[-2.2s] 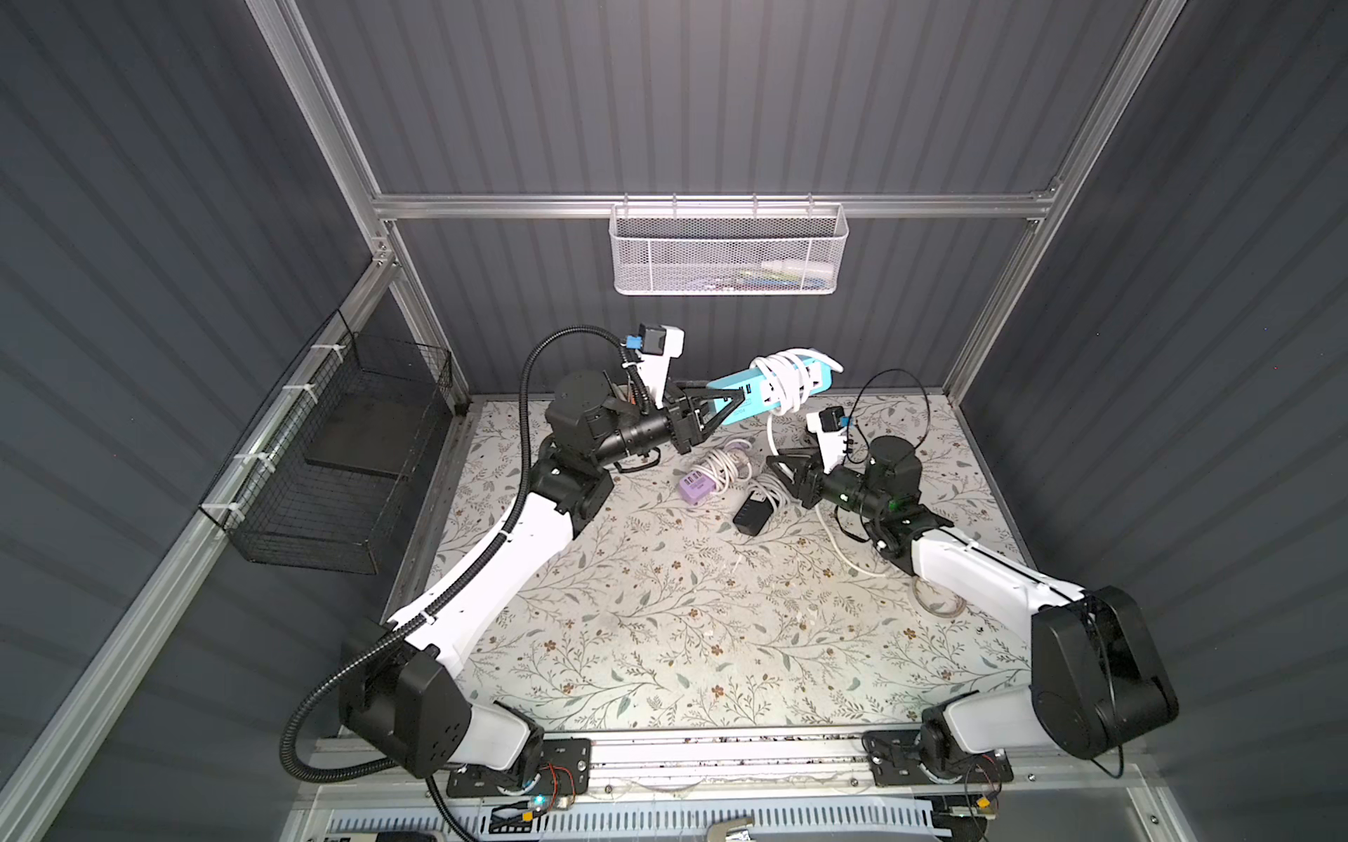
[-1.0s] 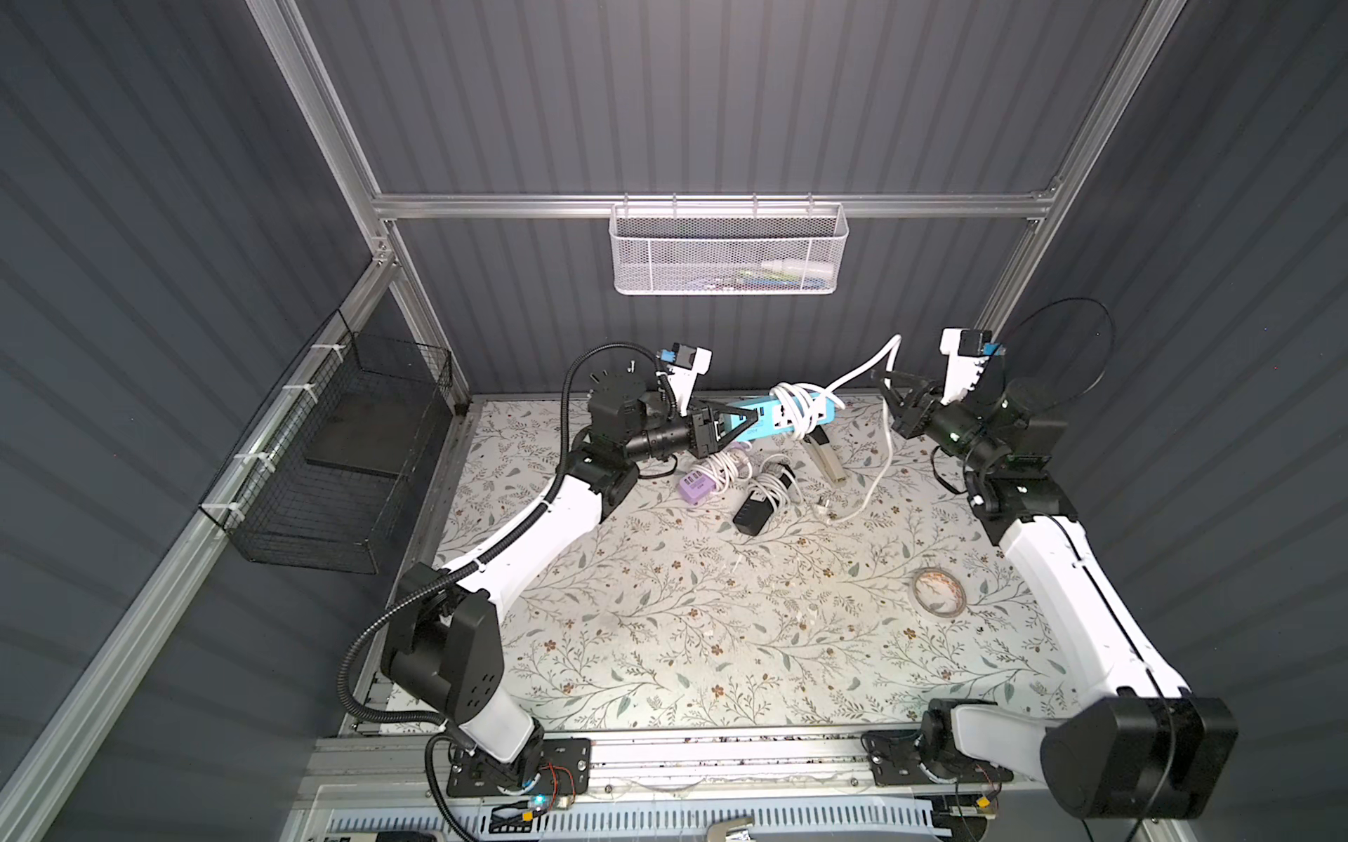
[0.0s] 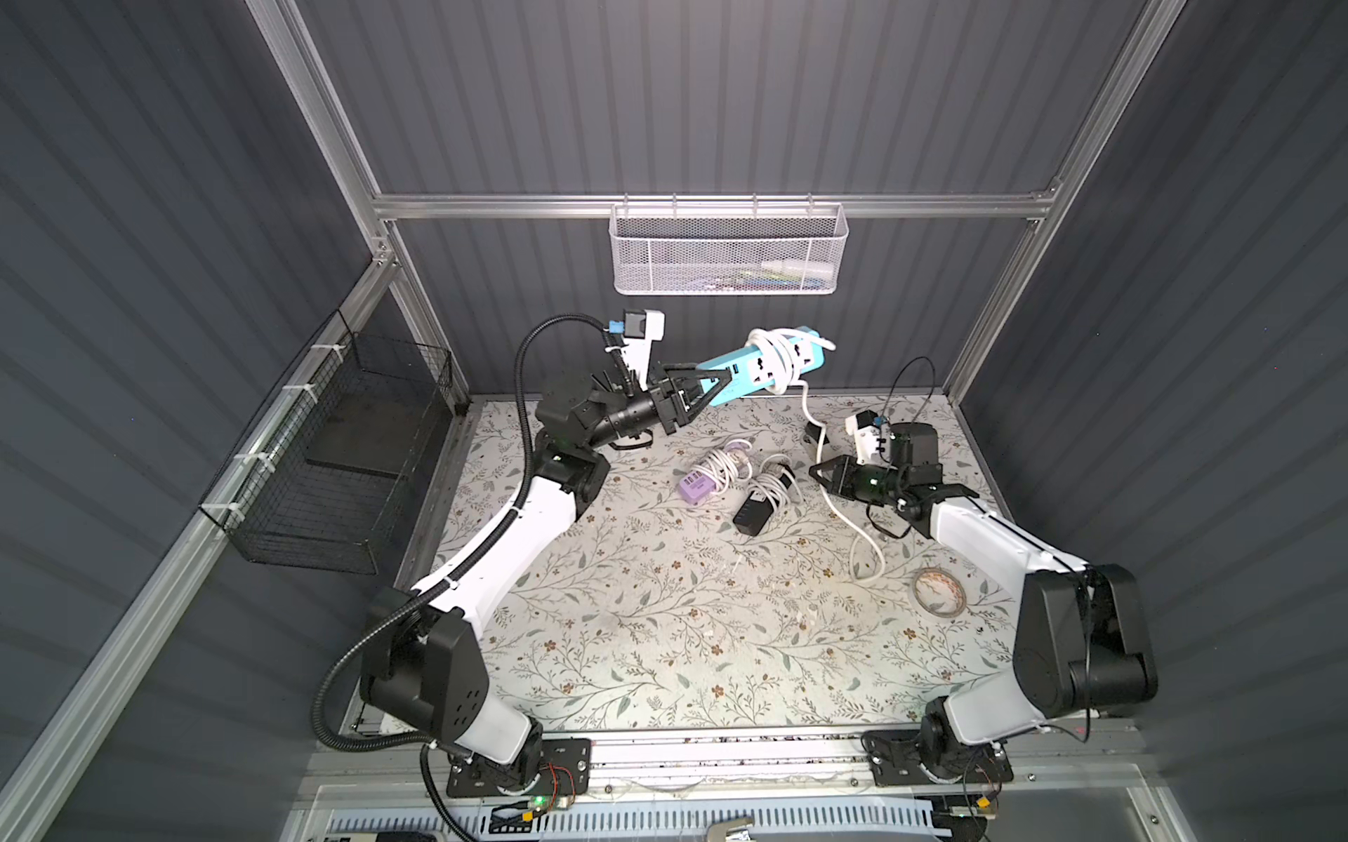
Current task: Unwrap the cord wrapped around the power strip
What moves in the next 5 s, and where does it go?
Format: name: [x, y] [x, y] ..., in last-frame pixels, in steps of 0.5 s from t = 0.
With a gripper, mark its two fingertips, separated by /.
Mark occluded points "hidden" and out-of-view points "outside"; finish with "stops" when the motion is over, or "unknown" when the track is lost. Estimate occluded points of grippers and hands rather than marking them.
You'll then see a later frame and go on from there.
blue power strip: [758, 366] [811, 427] [762, 422] [713, 382] [689, 370] [699, 378] [720, 383] [729, 389] [759, 389] [765, 389] [769, 392]
white power cord: [802, 410] [842, 429] [842, 433] [831, 431] [822, 437] [819, 446] [819, 453] [820, 455] [830, 455] stops
robot's left gripper: [727, 371]/[732, 376] [774, 420]/[778, 425] [736, 427]/[744, 429] [673, 370]/[686, 376] [656, 379]/[671, 384] [668, 385]/[681, 390] [688, 385]/[698, 391] [699, 390]/[708, 396] [724, 389]/[732, 395] stops
robot's right gripper: [812, 469]/[813, 469] [844, 392]/[845, 392] [903, 382]/[904, 382] [894, 452]/[895, 453] [896, 489]/[897, 490] [905, 499]/[906, 500] [899, 495]/[914, 513] [860, 440]/[893, 457] [778, 426]/[805, 416] [758, 417]/[787, 402] [769, 398]/[770, 398]

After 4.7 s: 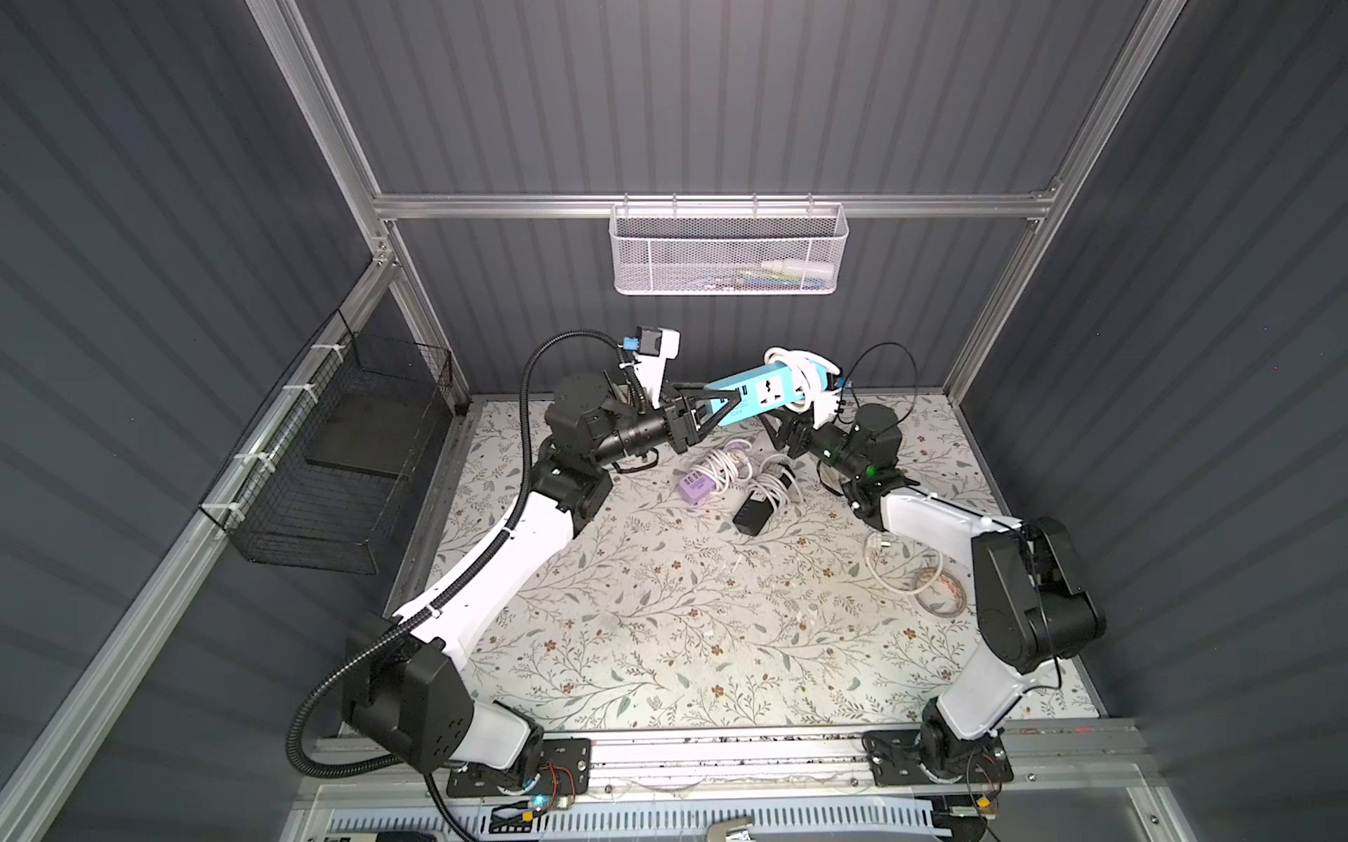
blue power strip: [767, 389] [771, 394] [779, 405] [771, 412] [756, 398] [753, 400] [761, 444] [735, 439] [686, 403] [657, 368] [644, 346]
white power cord: [834, 455] [843, 459] [854, 464] [858, 470] [849, 474] [846, 473] [862, 472] [862, 474] [853, 477] stops
robot's left gripper: [731, 390]/[738, 395] [731, 391]/[739, 396] [743, 406]/[750, 411] [739, 414]/[748, 417] [714, 391]/[723, 395] [724, 384]/[732, 387] [725, 427]/[731, 429] [715, 469]/[724, 470] [659, 410]/[672, 410] [621, 361]/[636, 361] [611, 356]/[626, 357]
robot's right gripper: [759, 408]/[779, 399] [779, 395]/[780, 395] [814, 357]/[815, 357] [849, 363]/[851, 363] [834, 453]/[835, 453] [814, 440]/[816, 440] [841, 390]/[842, 391] [884, 345]/[885, 346] [902, 434]/[903, 435] [884, 482]/[885, 483] [882, 494]/[883, 495]

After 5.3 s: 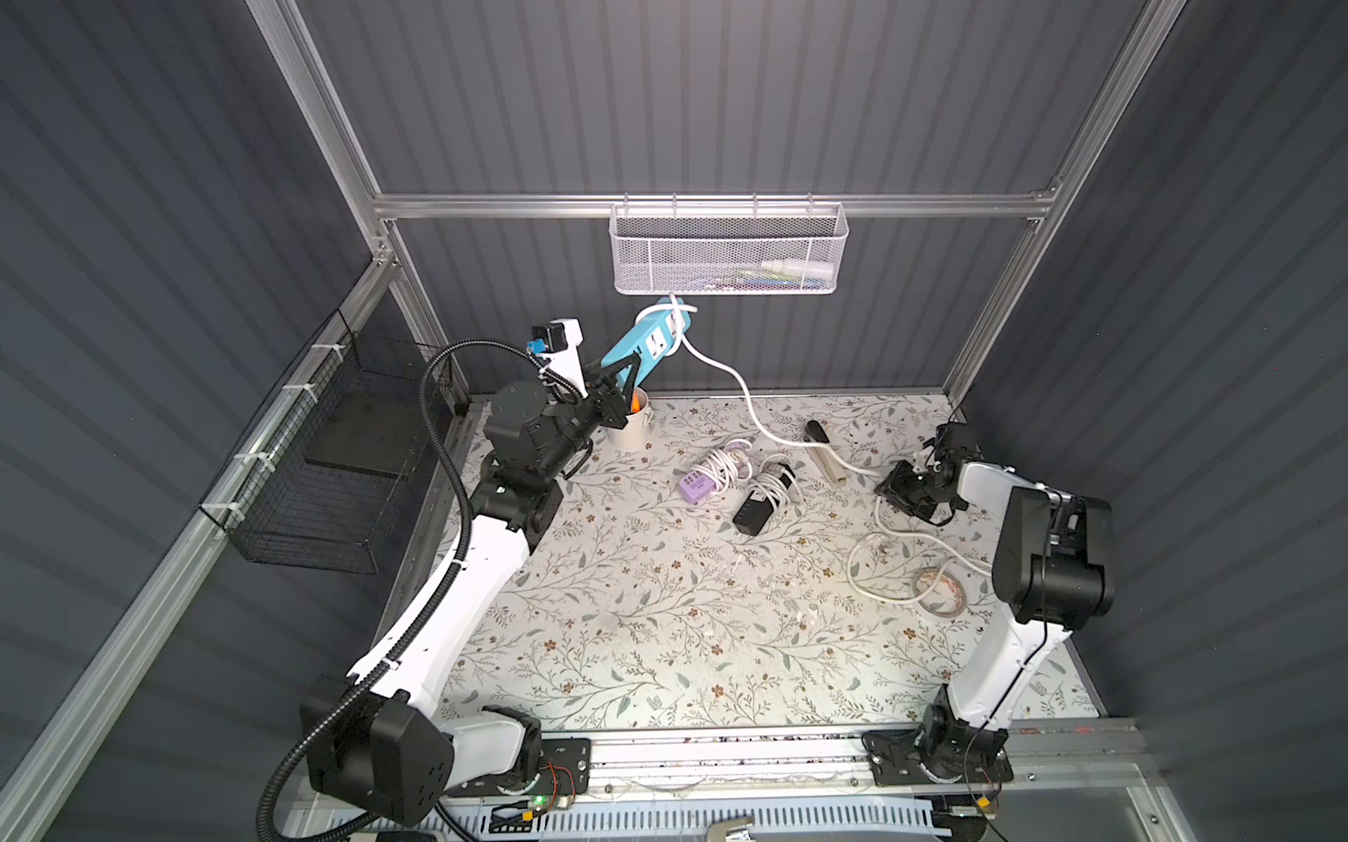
blue power strip: [647, 343] [680, 355] [706, 365] [721, 372] [737, 379] [729, 384] [720, 389] [742, 402] [764, 414] [754, 421] [697, 421]
white power cord: [842, 482] [848, 491] [850, 497] [847, 499] [845, 501] [851, 497] [857, 493] [858, 493] [859, 494] [867, 496] [887, 499]
robot's left gripper: [620, 356]/[635, 357] [650, 369]/[662, 370] [682, 374]/[691, 377] [701, 383]/[710, 386] [704, 381]/[713, 384] [702, 379]/[711, 381] [687, 391]/[696, 392] [682, 344]/[692, 346] [715, 363]/[722, 365] [727, 449]/[732, 449] [670, 424]/[679, 424]
robot's right gripper: [875, 490]/[887, 499] [851, 448]/[886, 466] [775, 411]/[802, 400] [738, 410]/[766, 387] [739, 390]/[740, 389] [762, 382]/[763, 382] [824, 354]/[825, 354] [800, 445]/[801, 445] [764, 424]/[765, 424] [800, 358]/[801, 358] [893, 390]/[894, 391]

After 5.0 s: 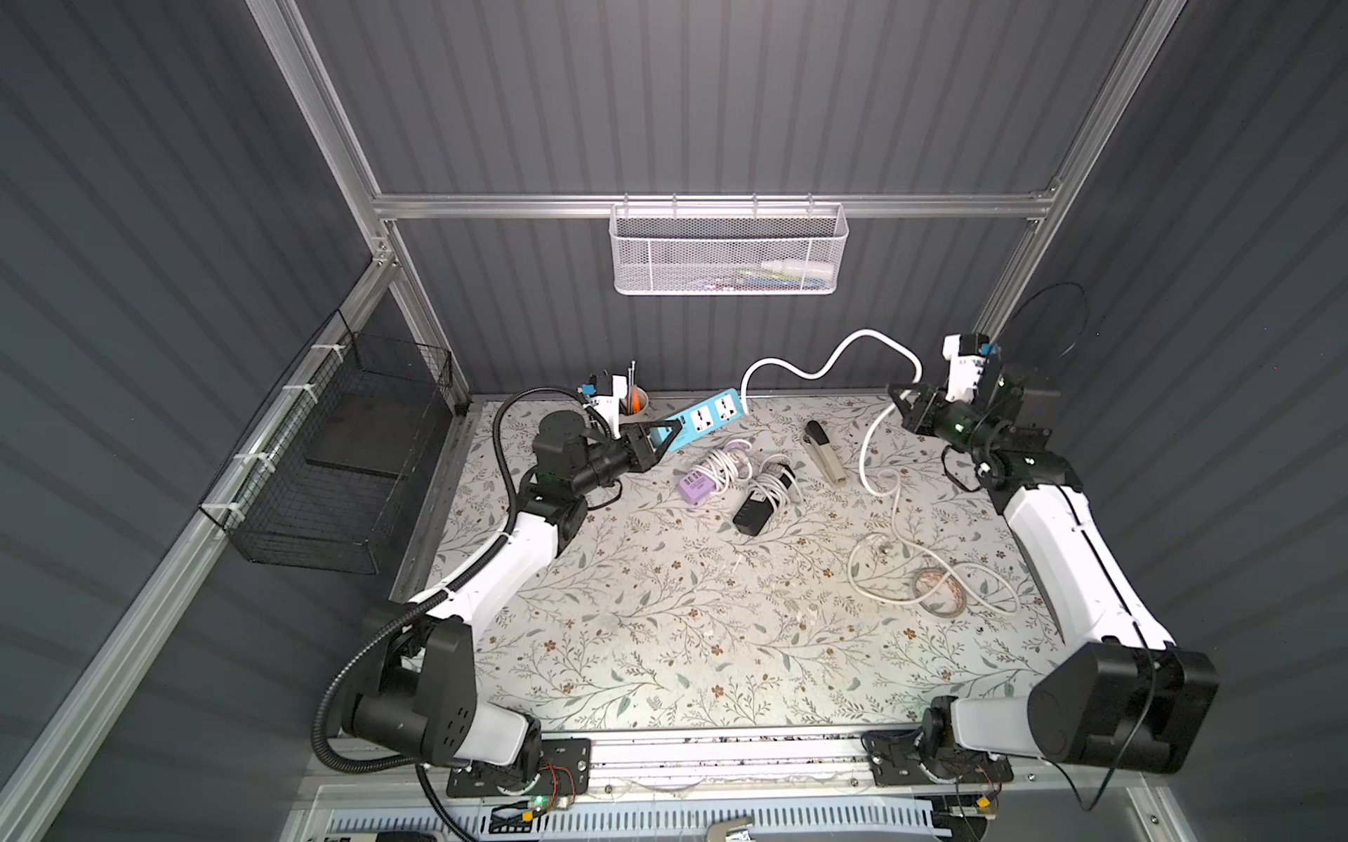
blue power strip: [697, 421] [666, 364] [657, 352] [644, 353] [643, 357] [645, 349] [689, 360] [706, 375] [721, 390] [728, 401] [729, 409]
white power cord: [887, 499] [885, 503] [883, 509] [880, 514] [880, 517] [880, 516] [889, 518] [895, 524] [898, 532] stops
robot's left gripper: [670, 425]/[679, 424] [637, 374]/[649, 374] [619, 352]/[631, 352] [612, 358]/[623, 357] [611, 360]/[620, 358] [608, 349]/[617, 348] [656, 358]/[666, 358] [676, 368]/[686, 370] [695, 383]/[705, 386] [706, 392]/[715, 397] [707, 394]/[716, 399]
robot's right gripper: [893, 390]/[894, 391] [894, 445]/[896, 445] [877, 478]/[878, 479] [881, 495]/[881, 496] [877, 507]/[878, 508] [874, 501]/[892, 522] [856, 449]/[896, 463] [814, 427]/[856, 406] [755, 443]/[790, 395] [745, 434]/[778, 382] [736, 431]/[765, 383]

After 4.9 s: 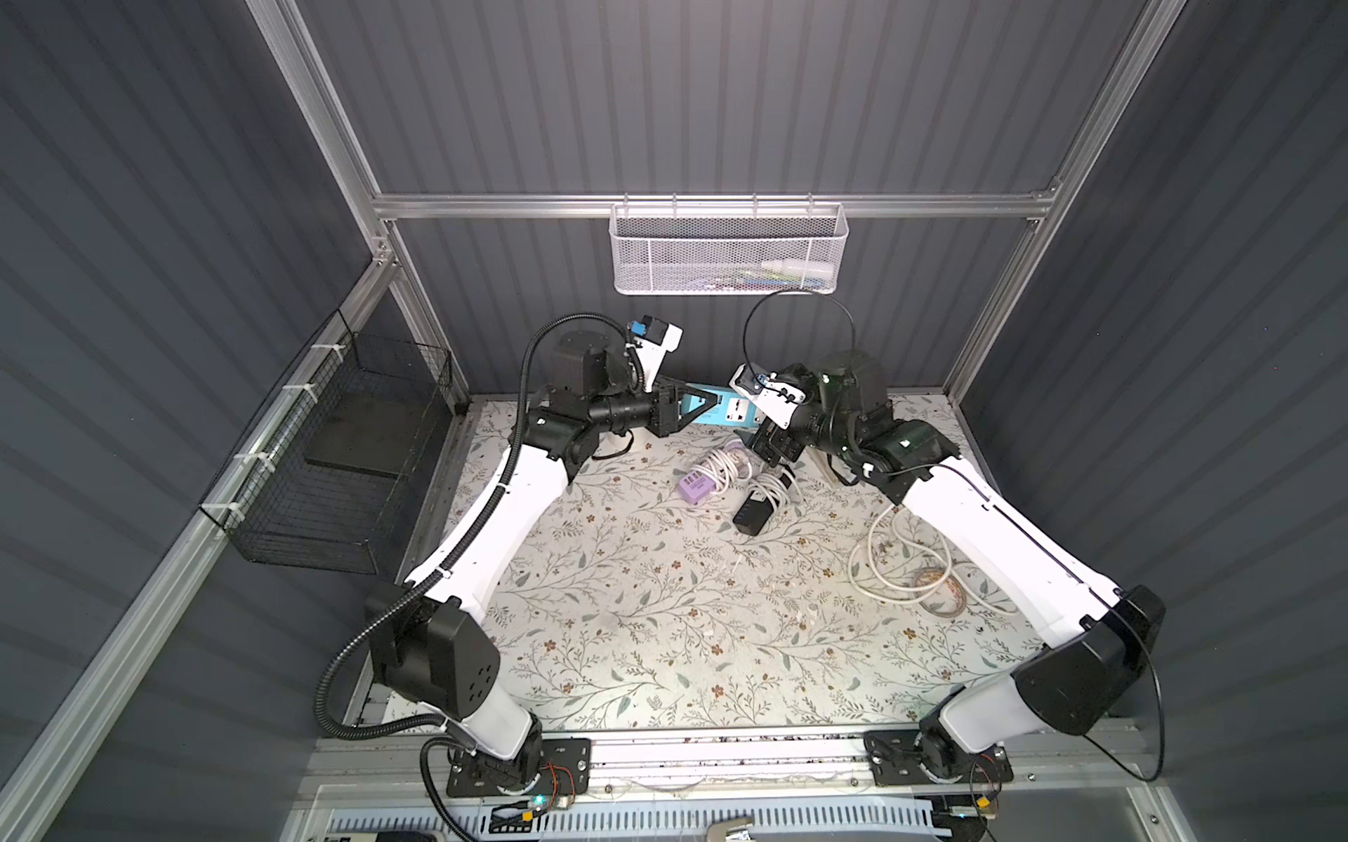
blue power strip: [729, 408] [729, 410] [727, 413] [711, 404] [695, 395] [682, 387] stops
white power cord: [899, 539] [899, 539] [899, 539] [881, 536] [862, 533] [847, 530] stops
robot's left gripper: [706, 395]/[716, 400] [708, 394]/[717, 399] [707, 393]/[716, 397] [687, 374]/[721, 389] [649, 350]/[688, 363] [636, 354]/[680, 365] [628, 354]/[674, 363] [592, 351]/[646, 354] [570, 351]/[627, 352] [574, 354]/[631, 356] [584, 357]/[639, 361]
robot's right gripper: [737, 431]/[767, 382] [736, 427]/[756, 390] [737, 430]/[753, 399] [752, 413]/[752, 412] [767, 435]/[797, 405] [746, 431]/[780, 404] [760, 431]/[797, 417] [701, 408]/[734, 394] [709, 447]/[741, 434] [762, 433]/[798, 428] [810, 509]/[848, 510]

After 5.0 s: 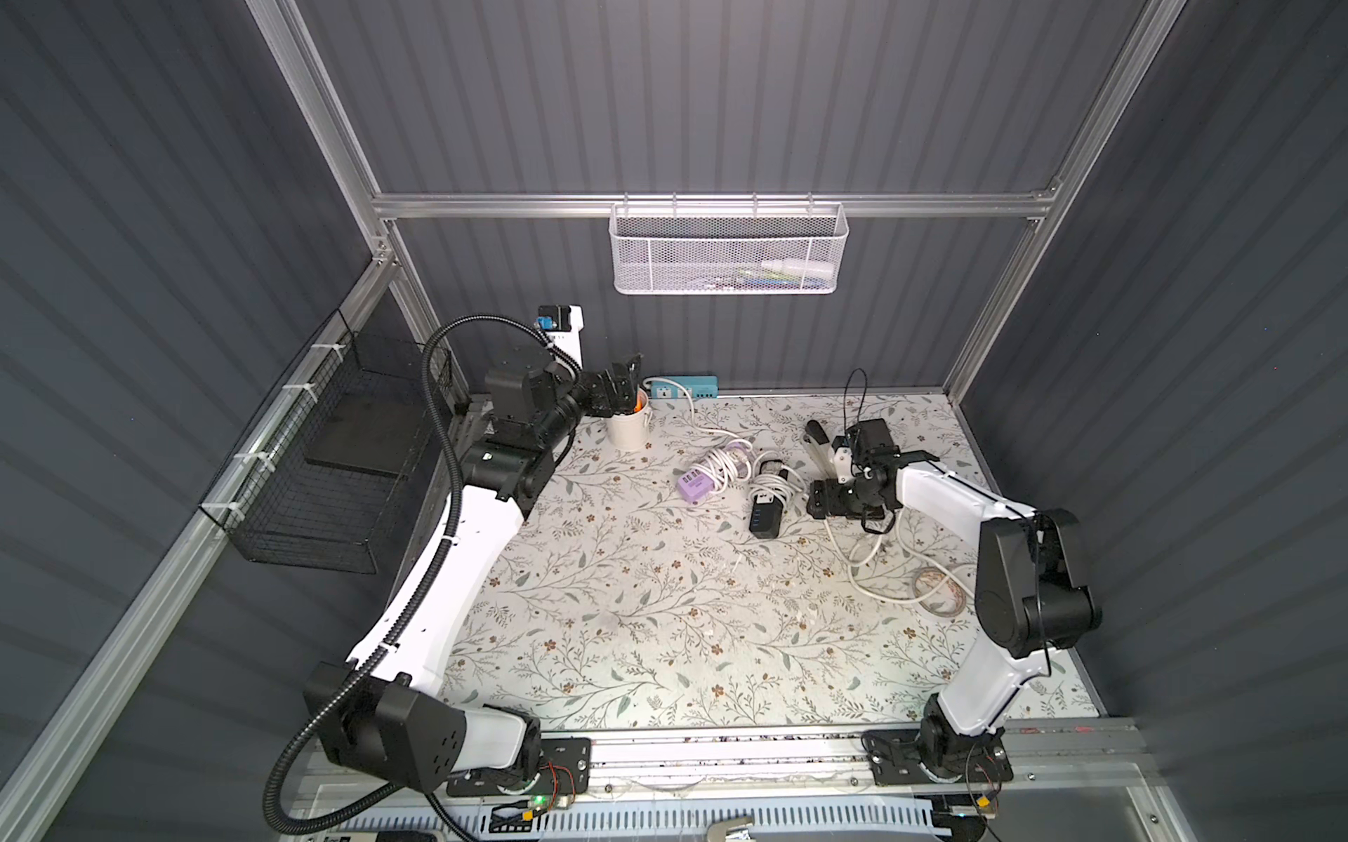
blue power strip: [682, 387] [682, 387] [682, 387] [682, 387] [690, 387] [703, 387] [766, 389] [793, 437] [800, 456] stops
white power cord: [851, 530] [851, 530] [851, 530] [851, 530] [864, 526] [886, 519] [920, 509] [947, 514] [929, 560] [910, 598] [910, 598]
robot's right gripper: [810, 509]/[848, 510] [814, 519]/[845, 519] [810, 524]/[834, 523] [812, 519]/[821, 519] [816, 517]/[817, 517] [856, 429]/[857, 429] [954, 389]/[956, 389] [1010, 389]/[1012, 389] [931, 415]/[976, 424] [856, 408]/[898, 418] [813, 460]/[847, 467]

